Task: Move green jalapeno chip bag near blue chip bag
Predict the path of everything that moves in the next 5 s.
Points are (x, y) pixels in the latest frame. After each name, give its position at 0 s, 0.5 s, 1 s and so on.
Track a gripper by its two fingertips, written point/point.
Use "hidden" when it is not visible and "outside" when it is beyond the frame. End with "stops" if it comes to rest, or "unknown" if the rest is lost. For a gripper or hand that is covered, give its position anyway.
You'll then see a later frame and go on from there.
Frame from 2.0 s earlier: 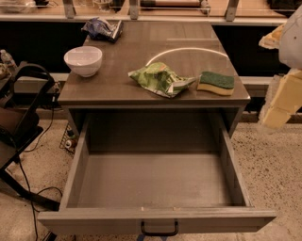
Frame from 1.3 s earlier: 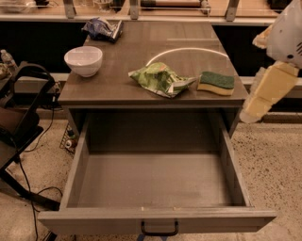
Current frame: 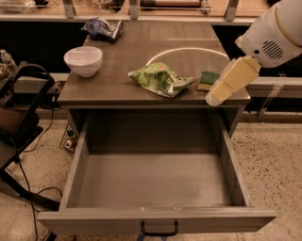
green jalapeno chip bag: (161, 80) (161, 80) (161, 80) (162, 79) (163, 78) (163, 76) (164, 74) (165, 67) (168, 45) (166, 26) (155, 15)
robot gripper: (210, 102)/(236, 42) (186, 91)/(220, 44) (164, 81)/(200, 46) (155, 78)/(186, 51) (155, 79)/(177, 59) (155, 80)/(167, 67) (155, 78)/(164, 68) (156, 70)/(165, 60) (159, 48)/(168, 37) (156, 28)/(165, 17) (147, 16)/(156, 6)

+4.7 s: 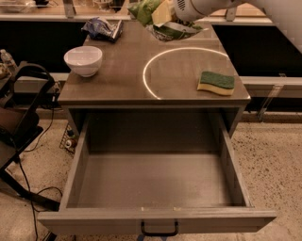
green jalapeno chip bag: (165, 19) (151, 13) (132, 12) (131, 11) (134, 12) (142, 14) (152, 16) (148, 25) (142, 30) (140, 33) (140, 37)
robot gripper: (155, 21)/(164, 10) (143, 13)/(152, 4) (126, 12)/(134, 4) (123, 12)/(132, 4) (126, 13)/(135, 6) (134, 15)/(142, 8) (145, 17)/(152, 10) (141, 26)/(149, 19) (135, 32)/(143, 24) (130, 35)/(142, 26) (125, 37)/(147, 25)

